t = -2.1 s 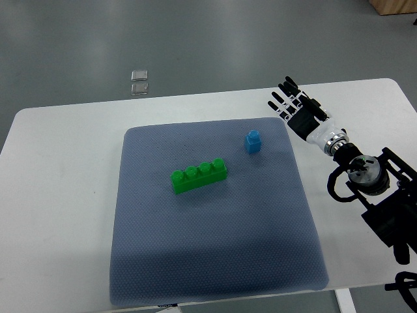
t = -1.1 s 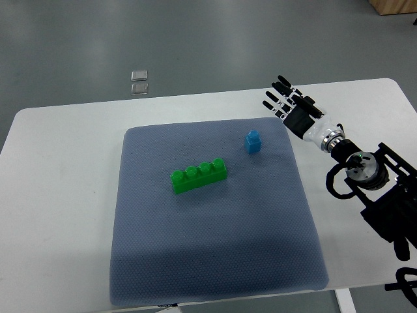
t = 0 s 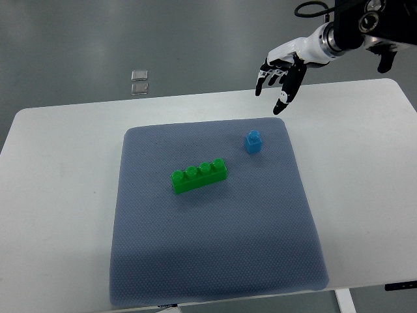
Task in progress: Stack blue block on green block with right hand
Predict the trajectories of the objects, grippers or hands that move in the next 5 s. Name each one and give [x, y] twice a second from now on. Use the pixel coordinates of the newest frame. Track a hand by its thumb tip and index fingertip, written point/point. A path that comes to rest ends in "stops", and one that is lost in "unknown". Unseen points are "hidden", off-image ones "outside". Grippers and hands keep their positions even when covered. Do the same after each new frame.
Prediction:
black and white robot hand: [276, 113]/[257, 95] [267, 104]/[250, 83] [265, 122]/[251, 101] [258, 142]/[245, 122] [254, 150]/[241, 131] [255, 148]/[243, 132] [256, 148]/[245, 133] [258, 149]/[246, 134] [255, 148]/[244, 135] [251, 148]/[242, 136] [250, 148]/[241, 137]

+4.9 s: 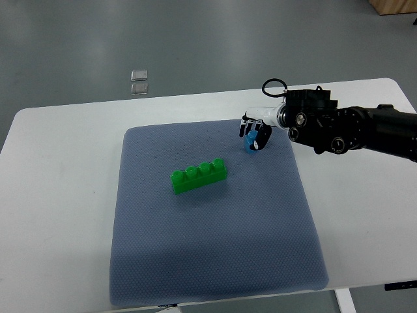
blue block: [251, 142] [250, 142] [240, 134] [216, 114] [186, 111] [174, 130] [183, 145] [194, 153] [201, 158] [199, 160] [199, 160]
black and white robot hand: [251, 148]/[241, 136] [248, 146]/[241, 138] [238, 138]/[230, 130] [214, 118]/[204, 111] [184, 116]/[172, 109] [172, 135]/[161, 128] [181, 150]/[170, 142] [192, 158]/[181, 150] [199, 163]/[189, 156] [197, 166]/[186, 158] [197, 166]/[186, 159]

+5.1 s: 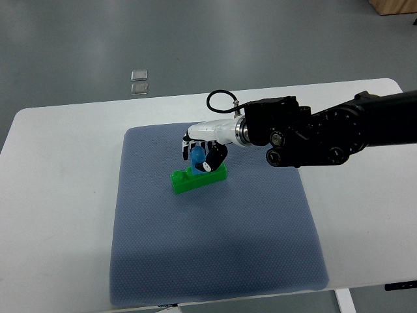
black and white robot hand: [197, 166]/[186, 159] [198, 166]/[187, 159] [200, 166]/[188, 158] [201, 167]/[190, 159] [202, 169]/[190, 162] [200, 171]/[188, 163] [200, 171]/[189, 163] [202, 171]/[190, 163] [204, 173]/[190, 161] [206, 168]/[189, 150] [210, 130]/[201, 112]

